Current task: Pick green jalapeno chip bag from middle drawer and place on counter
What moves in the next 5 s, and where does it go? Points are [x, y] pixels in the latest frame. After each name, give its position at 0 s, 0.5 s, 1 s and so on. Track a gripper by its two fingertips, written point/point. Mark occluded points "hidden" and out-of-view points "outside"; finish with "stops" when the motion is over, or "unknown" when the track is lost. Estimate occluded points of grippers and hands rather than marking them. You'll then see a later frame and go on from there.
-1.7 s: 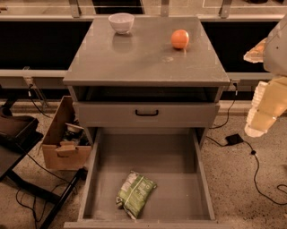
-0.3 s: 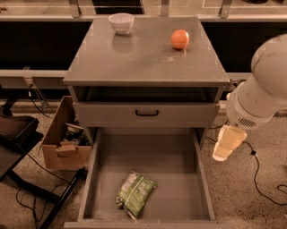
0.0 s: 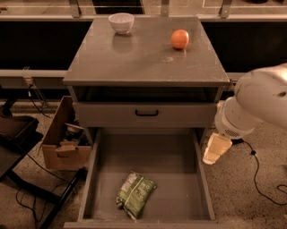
green jalapeno chip bag: [135, 194] [135, 194] [135, 194] [135, 194] [135, 194] [135, 194] [135, 194] [133, 195] [131, 196] [130, 197] [130, 200]
robot gripper with tan fingers: [208, 162]/[219, 106] [202, 163]/[213, 111] [191, 171]/[202, 124] [175, 183]/[187, 141] [155, 197]/[168, 160] [137, 200]/[149, 165] [126, 205]/[136, 173] [122, 206]/[128, 185] [123, 203]/[127, 192] [123, 203]/[126, 195] [123, 204]/[126, 197]

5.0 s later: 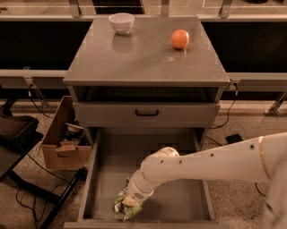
green jalapeno chip bag: [130, 200] [144, 185] [159, 149] [169, 118] [169, 117] [176, 93] [171, 68] [160, 50] [150, 38] [151, 40] [150, 51]
robot gripper with tan fingers: [123, 204]/[126, 197] [137, 186]/[140, 179] [152, 148]/[154, 142] [161, 117]/[164, 110] [160, 115]/[163, 109] [167, 92]/[170, 86] [162, 66]/[165, 60] [152, 48]/[155, 42] [142, 35]/[145, 30] [142, 38]/[146, 32] [142, 46]/[147, 31]

